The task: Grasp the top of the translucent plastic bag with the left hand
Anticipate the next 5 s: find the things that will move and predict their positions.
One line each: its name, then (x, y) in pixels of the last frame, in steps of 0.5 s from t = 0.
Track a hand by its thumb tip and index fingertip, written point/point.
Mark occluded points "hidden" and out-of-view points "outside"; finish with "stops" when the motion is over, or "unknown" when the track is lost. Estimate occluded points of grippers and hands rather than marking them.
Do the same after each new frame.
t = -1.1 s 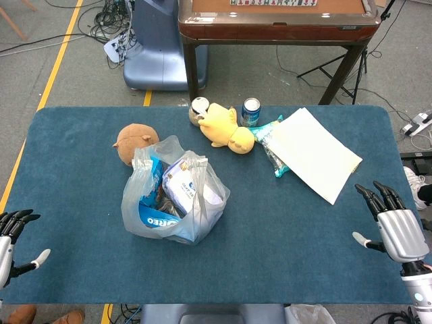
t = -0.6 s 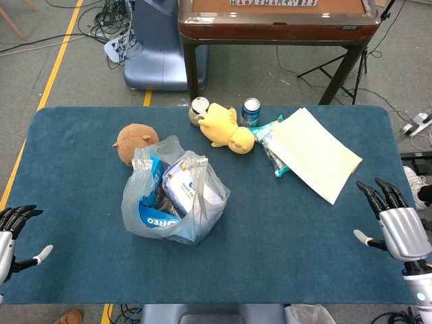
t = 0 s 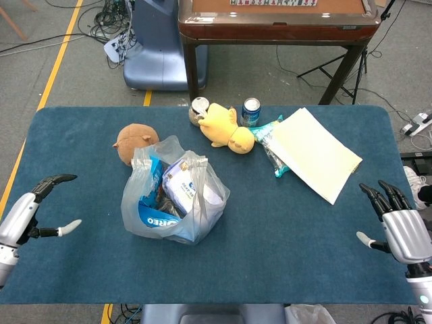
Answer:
translucent plastic bag with groceries: (175, 194) (174, 193) (175, 194) (177, 197) (177, 198) (180, 198) (185, 198) (186, 199) (186, 204) (197, 213) (185, 193)
brown plush toy: (137, 144) (137, 144) (137, 144) (138, 144) (138, 145) (138, 146) (138, 152) (136, 161) (136, 170) stops
left robot hand: (81, 221)/(77, 176) (111, 213)/(125, 174) (146, 209)/(167, 178) (169, 209)/(191, 181) (188, 206)/(212, 188) (201, 193)/(230, 191) (213, 181)/(244, 182) (217, 181)/(239, 179) (213, 199)/(213, 192) (193, 180)/(189, 172) (164, 150)/(160, 142)
right robot hand: (357, 233)/(360, 184) (359, 234)/(362, 185) (362, 235)/(367, 187) (366, 236)/(371, 188) (368, 237)/(374, 188) (370, 238)/(378, 188) (371, 237)/(379, 188) (371, 236)/(379, 188) (370, 236)/(377, 188) (367, 238)/(375, 189) (366, 239)/(373, 190)

